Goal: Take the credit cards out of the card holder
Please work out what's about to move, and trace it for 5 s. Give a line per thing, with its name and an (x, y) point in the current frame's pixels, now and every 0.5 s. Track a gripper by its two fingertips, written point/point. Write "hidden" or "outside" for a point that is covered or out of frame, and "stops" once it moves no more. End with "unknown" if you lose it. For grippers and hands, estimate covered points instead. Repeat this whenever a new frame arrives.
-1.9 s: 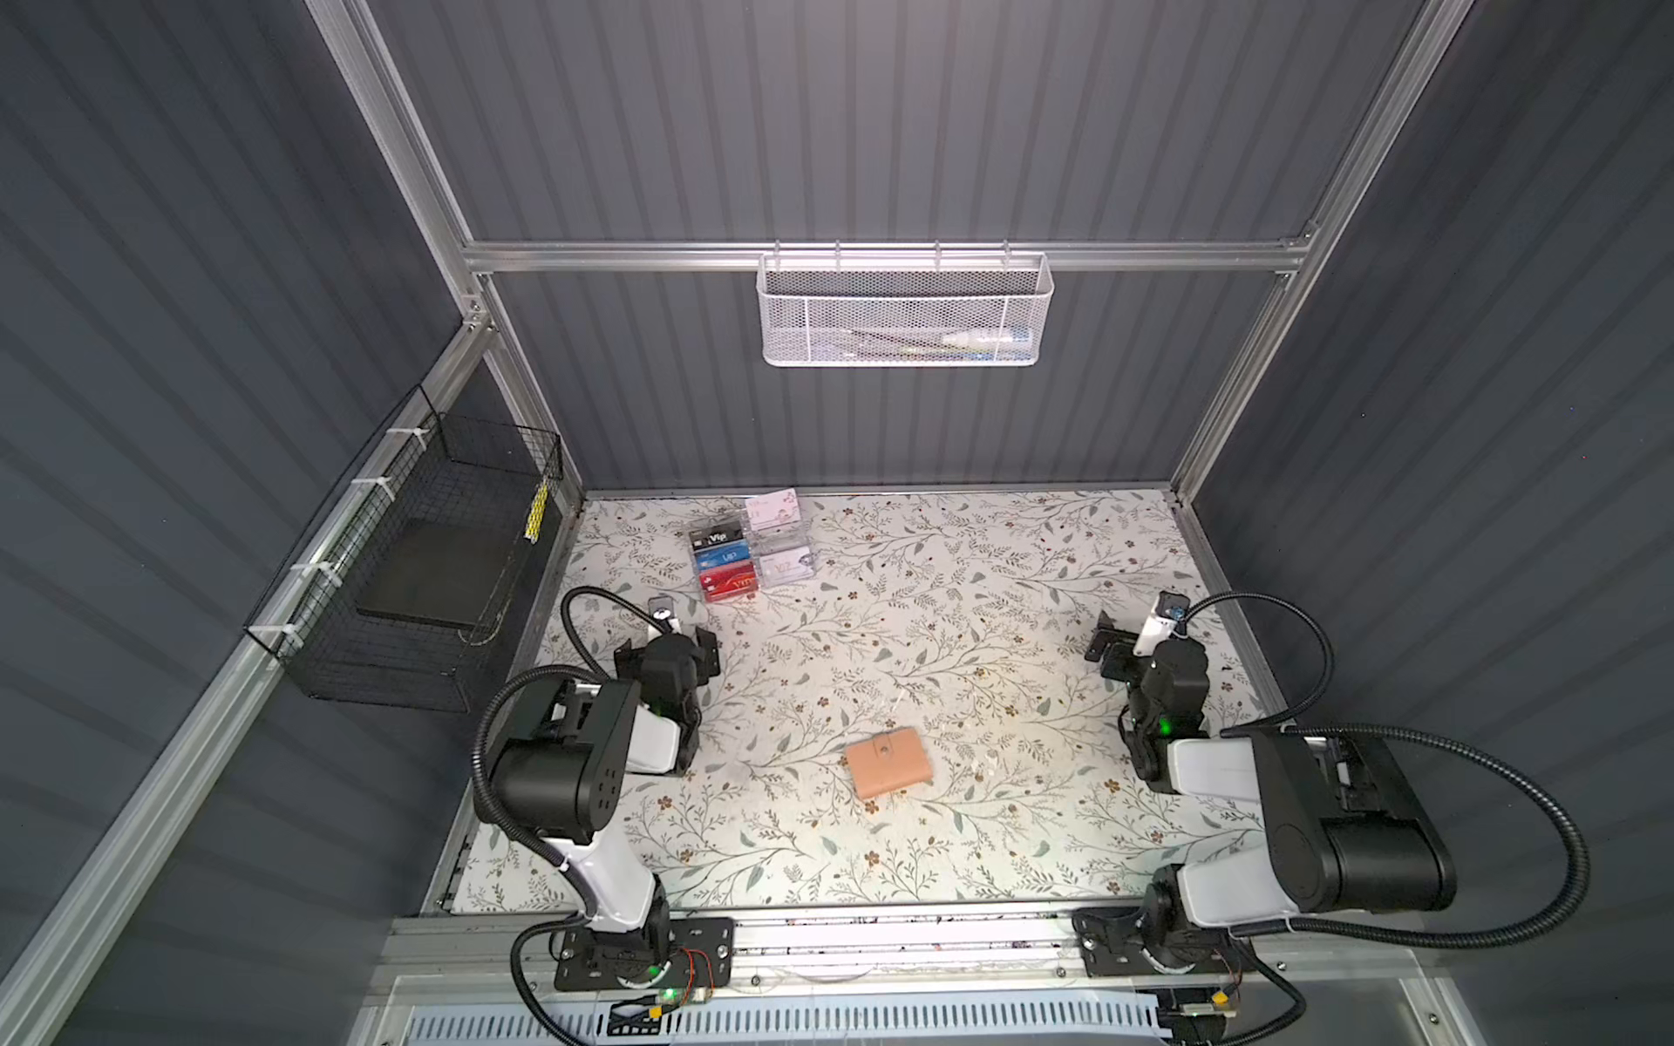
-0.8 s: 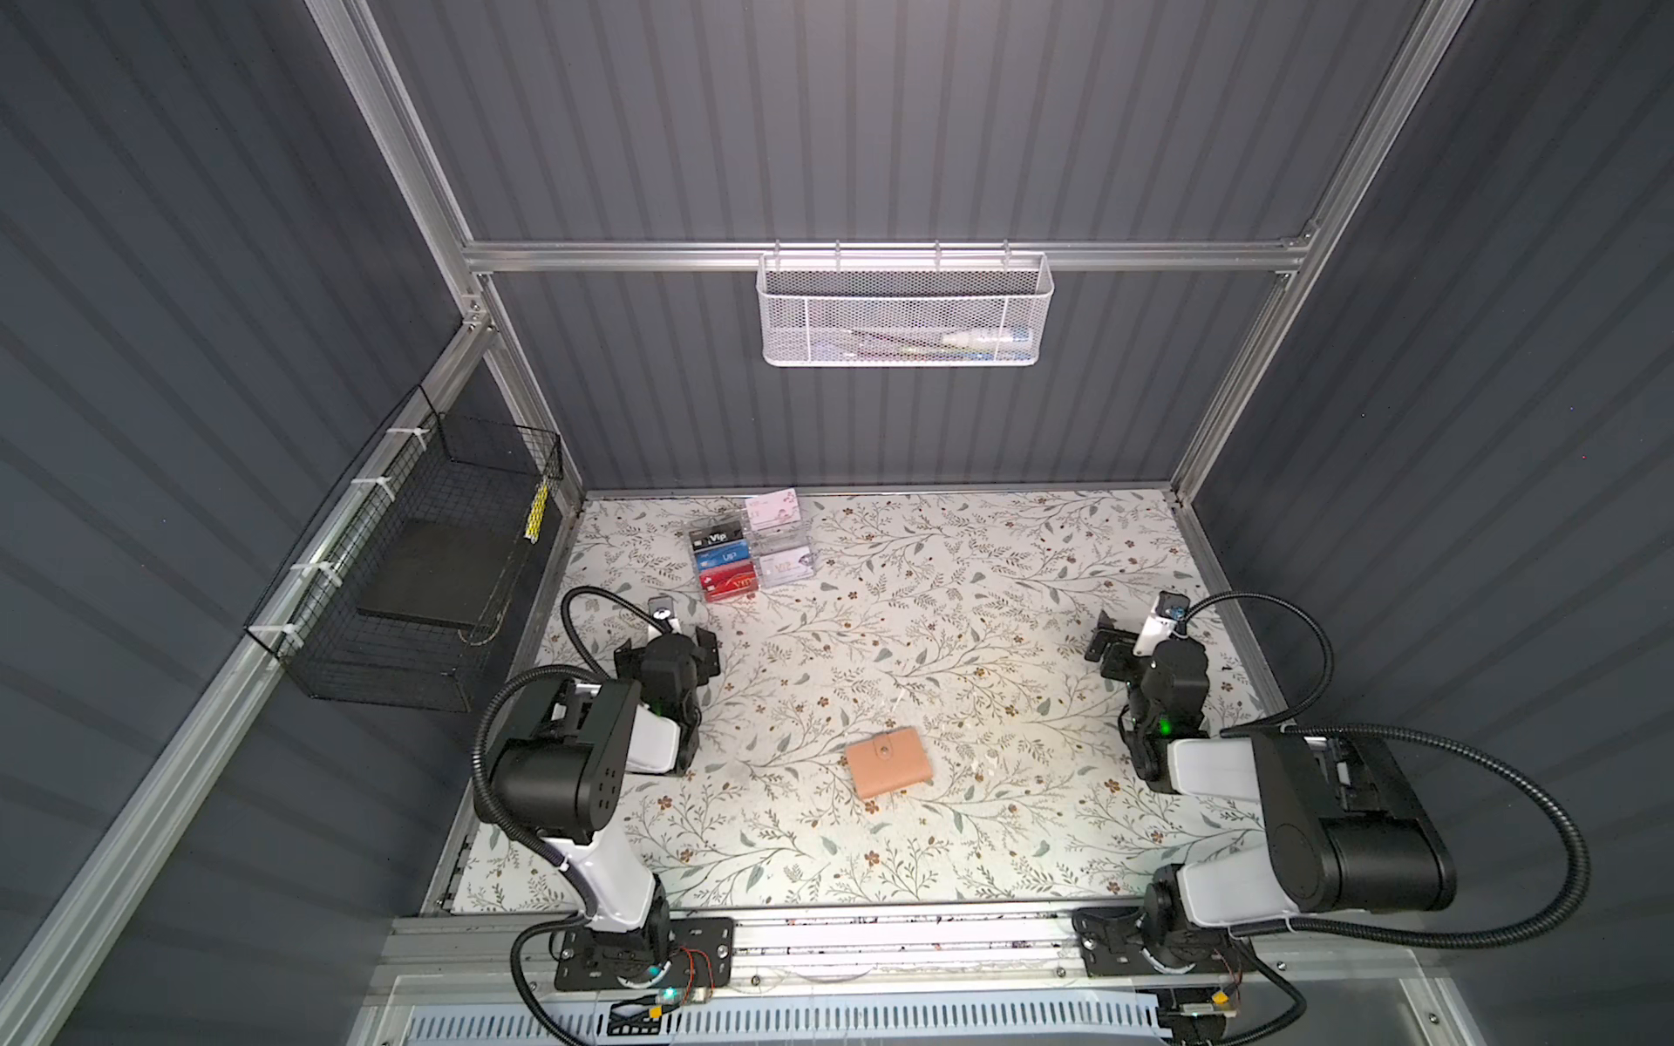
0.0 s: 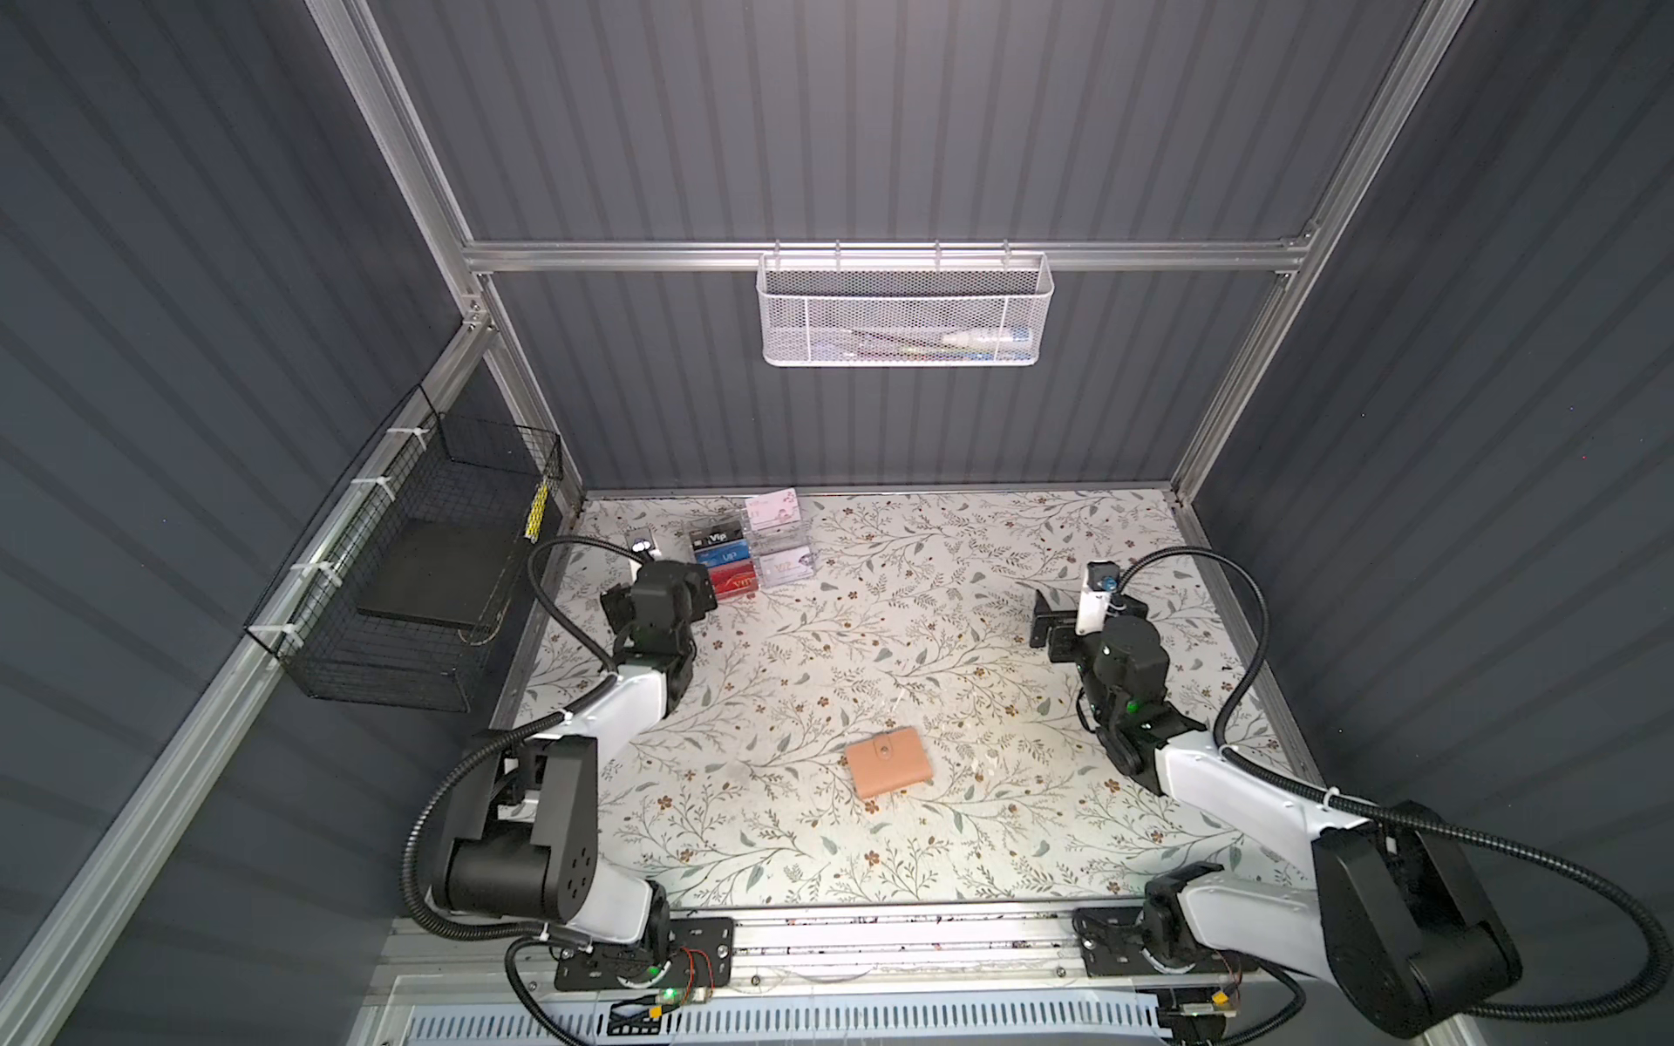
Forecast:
clear acrylic organizer with cards: (751, 547) (751, 547) (751, 547) (749, 547) (747, 547) (745, 547) (745, 547) (752, 547) (783, 550) (808, 565) (827, 586)
robot's left gripper: (625, 587)/(690, 568) (688, 577)/(740, 551) (681, 550)/(728, 518) (687, 535)/(731, 507) (680, 534)/(726, 509) (660, 496)/(711, 474) (668, 516)/(718, 498) (682, 513)/(731, 497) (725, 516)/(773, 504) (750, 535)/(797, 523) (768, 558)/(813, 543)
robot's right gripper: (1041, 592)/(1112, 589) (948, 572)/(1007, 552) (892, 537)/(941, 523) (850, 542)/(892, 533) (836, 540)/(876, 532) (832, 538)/(871, 530) (833, 542)/(872, 534) (838, 546)/(876, 539) (849, 544)/(887, 542) (862, 542)/(899, 542) (866, 569)/(904, 572)

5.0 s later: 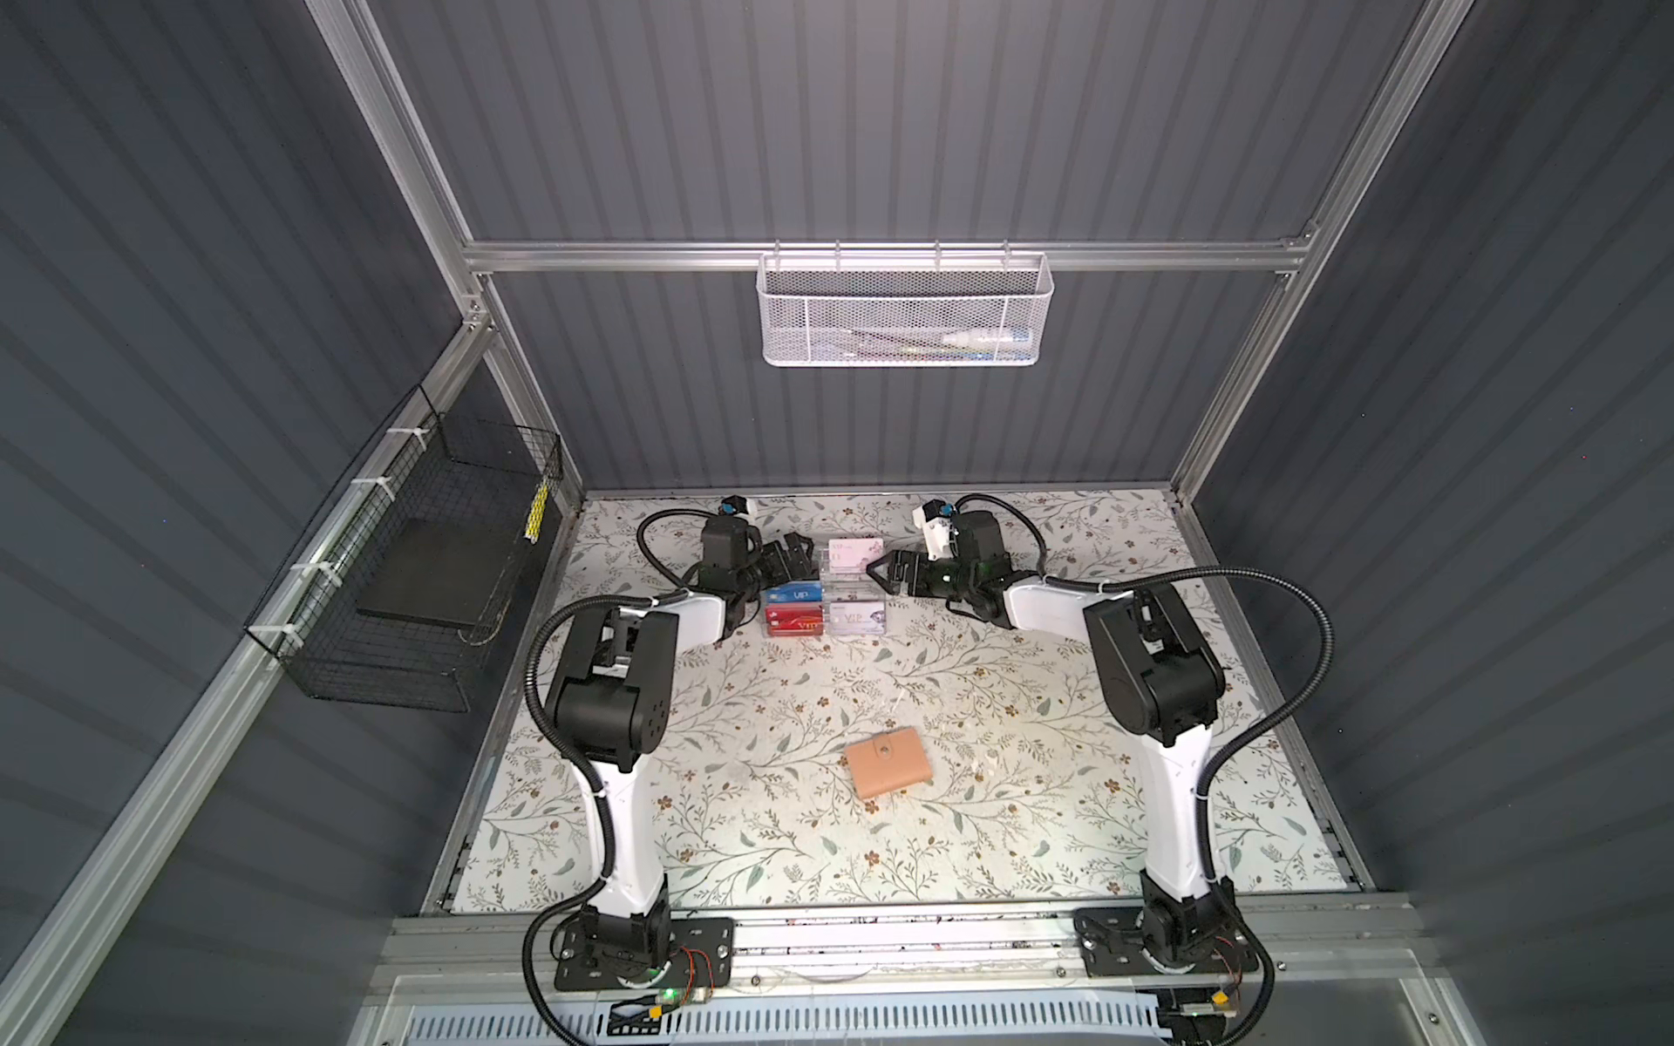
clear acrylic organizer with cards: (827, 586) (829, 591) (829, 591) (833, 591) (853, 588) stops
robot's left gripper: (768, 558)/(813, 543) (764, 549)/(810, 533) (742, 583)/(793, 566) (761, 596)/(808, 582) (790, 594)/(835, 581) (806, 603)/(852, 591) (777, 584)/(832, 576) (768, 629)/(824, 617) (782, 694)/(836, 678) (784, 709)/(837, 692) (784, 713)/(835, 696)
robot's right gripper: (866, 569)/(904, 572) (867, 597)/(908, 598) (861, 606)/(903, 606) (861, 609)/(902, 609) (868, 605)/(909, 608) (883, 597)/(926, 601) (911, 596)/(962, 599) (956, 631)/(1014, 635) (915, 710)/(973, 692) (891, 754)/(947, 722) (880, 754)/(936, 720)

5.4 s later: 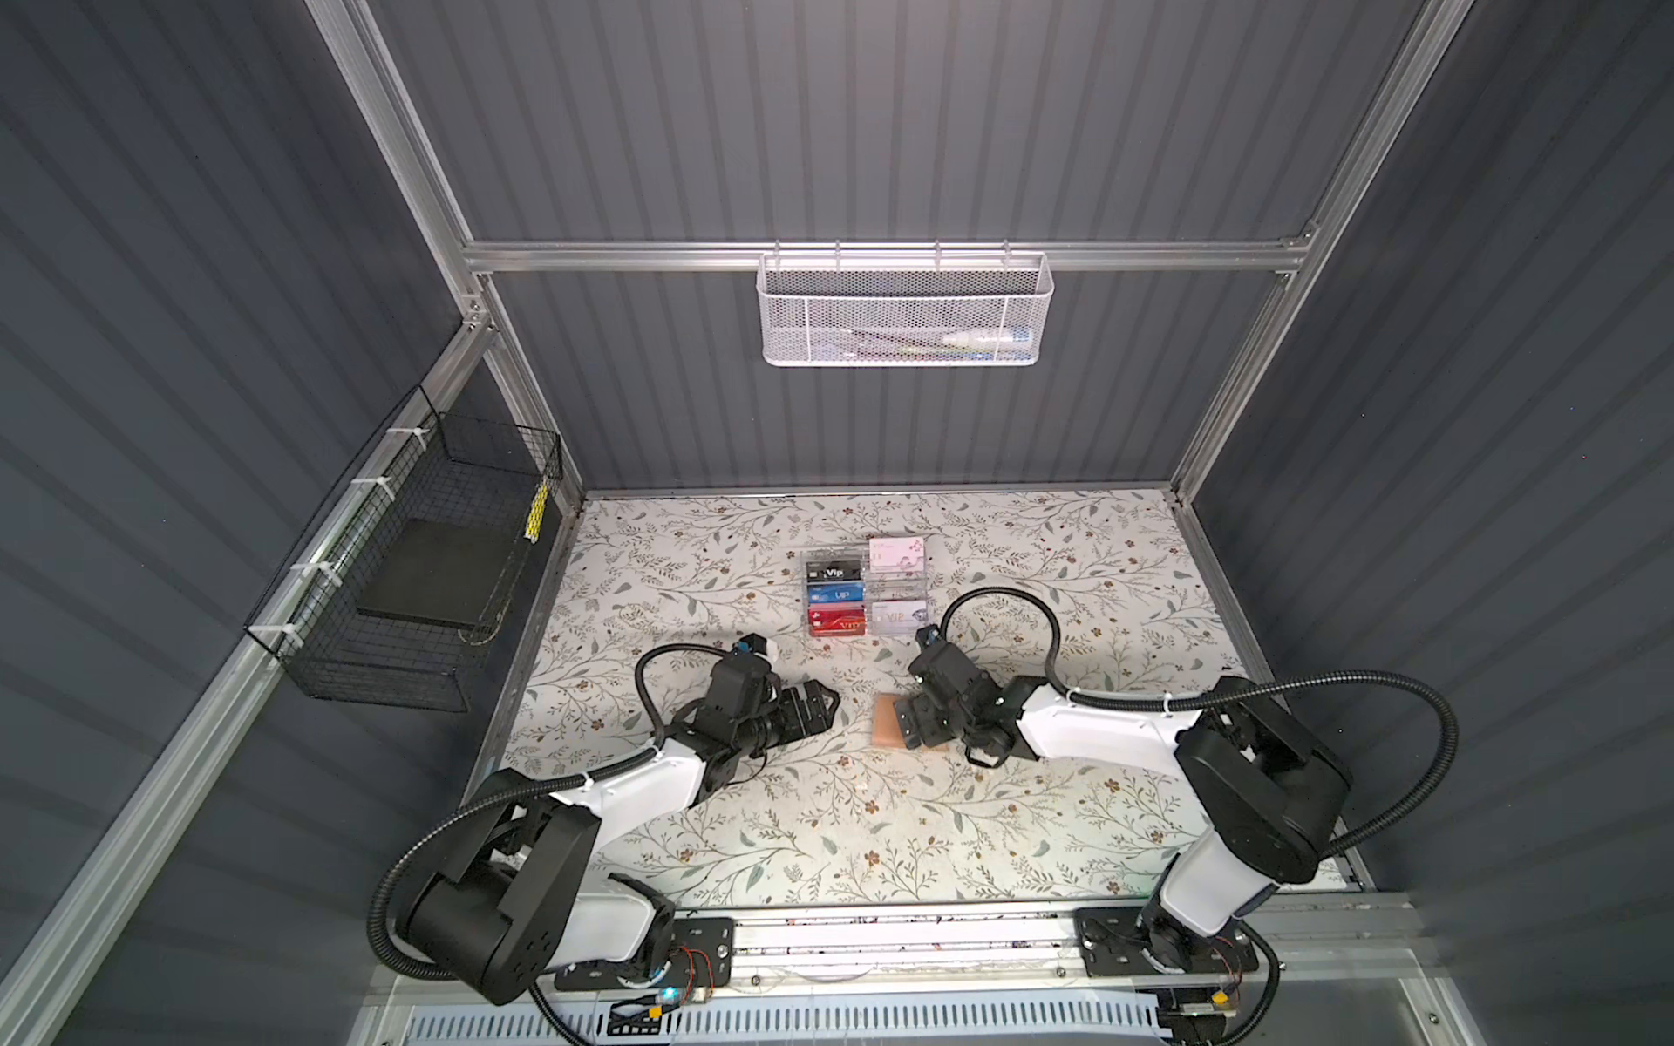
orange leather card holder: (910, 719) (920, 710) (924, 703) (900, 702) (892, 703) (887, 703) (881, 703) (876, 703) (874, 703) (883, 696) (882, 687)
robot's left gripper: (788, 716)/(838, 699) (799, 716)/(849, 699) (815, 709)/(865, 694) (805, 706)/(856, 690) (808, 718)/(858, 699) (808, 712)/(857, 692) (807, 723)/(857, 702) (819, 723)/(867, 703) (822, 716)/(870, 697) (824, 712)/(869, 695) (851, 693)/(885, 676)
robot's right gripper: (904, 713)/(963, 693) (918, 689)/(977, 676) (911, 699)/(968, 687) (887, 712)/(938, 704) (891, 709)/(941, 704) (878, 719)/(916, 716) (878, 722)/(908, 720) (892, 715)/(903, 715) (890, 712)/(893, 712) (897, 705)/(899, 705) (898, 694)/(899, 694)

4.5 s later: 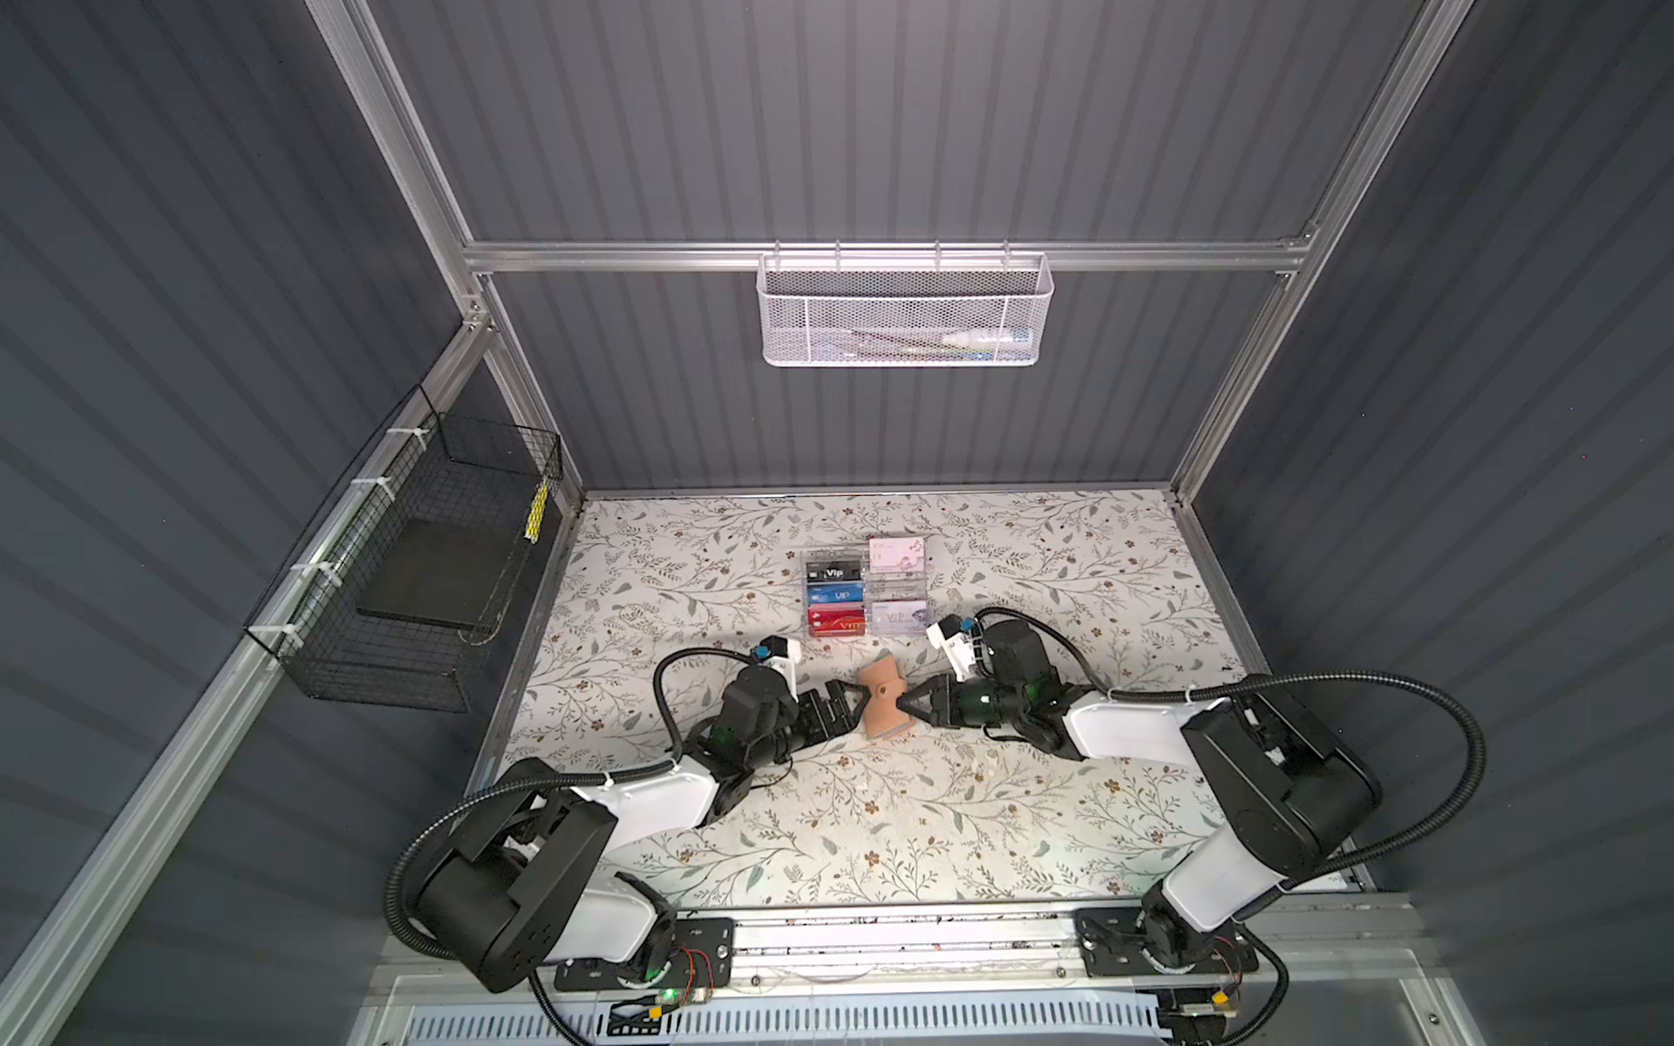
orange leather card holder: (884, 696) (882, 686) (883, 677) (885, 672) (887, 674) (887, 677) (881, 669) (884, 656) (891, 653) (898, 654) (904, 658)
robot's left gripper: (826, 710)/(870, 693) (852, 692)/(886, 675) (870, 680)/(893, 666) (876, 674)/(887, 667) (879, 679)/(884, 675) (880, 680)/(886, 677) (883, 671)/(891, 670) (864, 660)/(875, 660) (886, 659)/(898, 661) (893, 656)/(905, 657) (899, 663)/(911, 664)
robot's right gripper: (898, 703)/(900, 704) (898, 693)/(899, 693) (900, 686)/(901, 686) (906, 684)/(908, 685) (906, 687)/(907, 688) (906, 689)/(908, 690) (918, 676)/(938, 678) (924, 635)/(975, 633) (919, 642)/(966, 639) (915, 652)/(953, 651) (915, 651)/(952, 650)

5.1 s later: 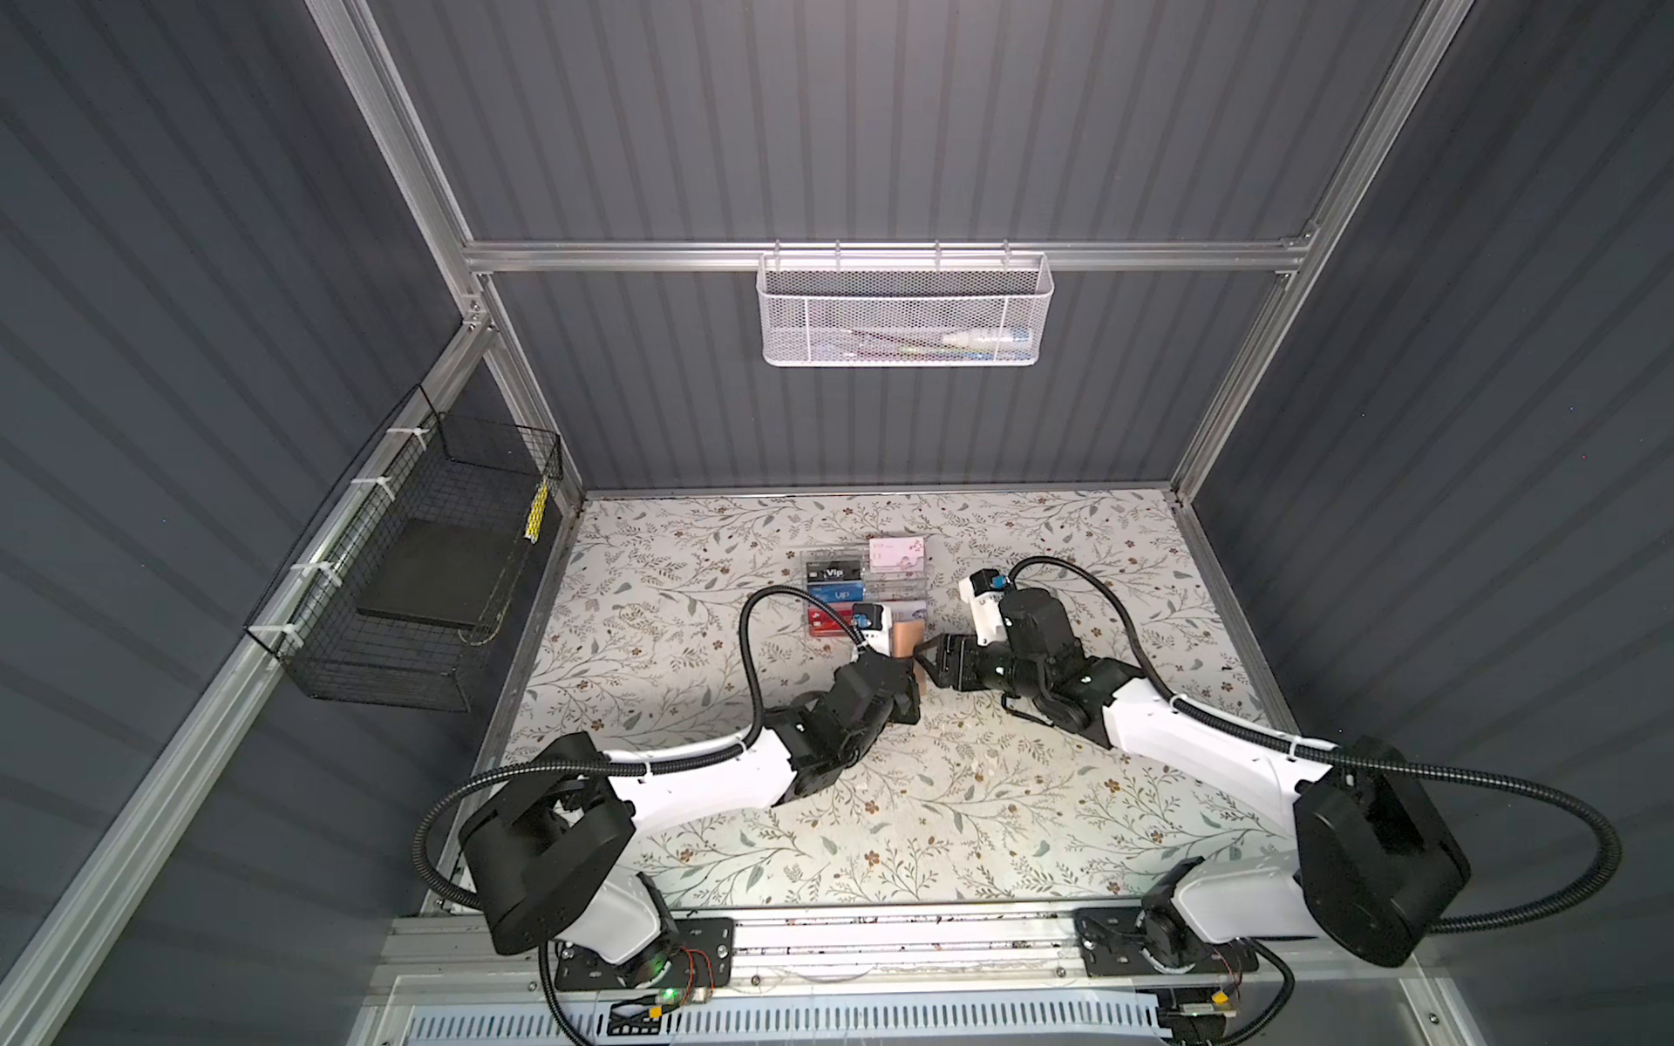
robot's left gripper: (901, 662)/(913, 663) (890, 671)/(902, 671) (887, 667)/(900, 668) (883, 665)/(895, 666) (880, 665)/(892, 665) (875, 664)/(888, 665) (853, 637)/(864, 636) (871, 652)/(882, 652) (873, 657)/(884, 657) stops
robot's right gripper: (915, 651)/(952, 650) (911, 655)/(940, 655) (906, 653)/(929, 653) (902, 652)/(914, 652) (899, 653)/(901, 653) (896, 653)/(899, 653) (902, 665)/(904, 665) (902, 667)/(910, 667) stops

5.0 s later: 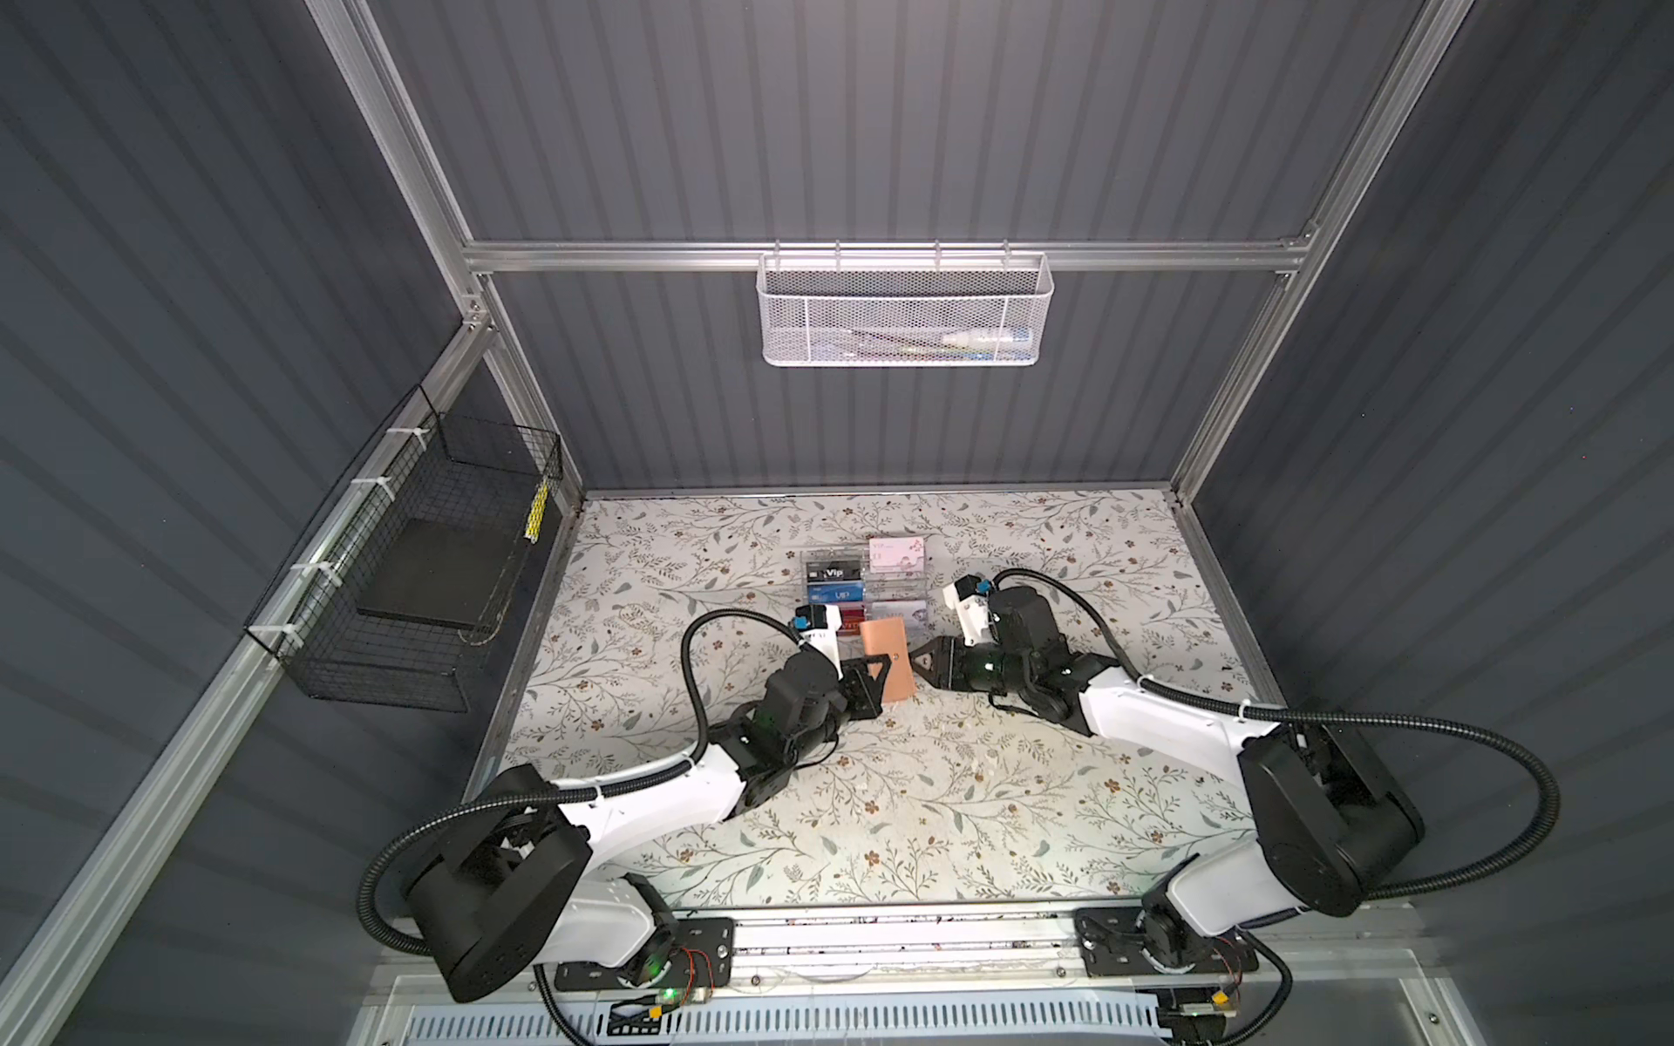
orange leather card holder: (889, 659) (889, 649) (896, 643) (904, 637) (920, 608) (944, 566) (952, 564) (952, 574) (957, 584) (964, 586) (942, 590)
robot's left gripper: (880, 662)/(889, 661) (884, 652)/(892, 650) (893, 651)/(901, 648) (899, 646)/(905, 644) (911, 616)/(917, 613) (937, 562)/(941, 559) (944, 566)/(947, 563) (944, 576)/(947, 572) (942, 580)/(945, 576) (928, 614)/(944, 599) (904, 637)/(931, 621)
robot's right gripper: (906, 659)/(922, 661) (907, 654)/(916, 656) (913, 652)/(923, 656) (915, 646)/(923, 652) (924, 617)/(929, 625) (932, 611)/(932, 619) (944, 615)/(946, 623) (954, 609)/(957, 613) (959, 605)/(960, 606) (972, 606)/(974, 606) (958, 604)/(960, 604)

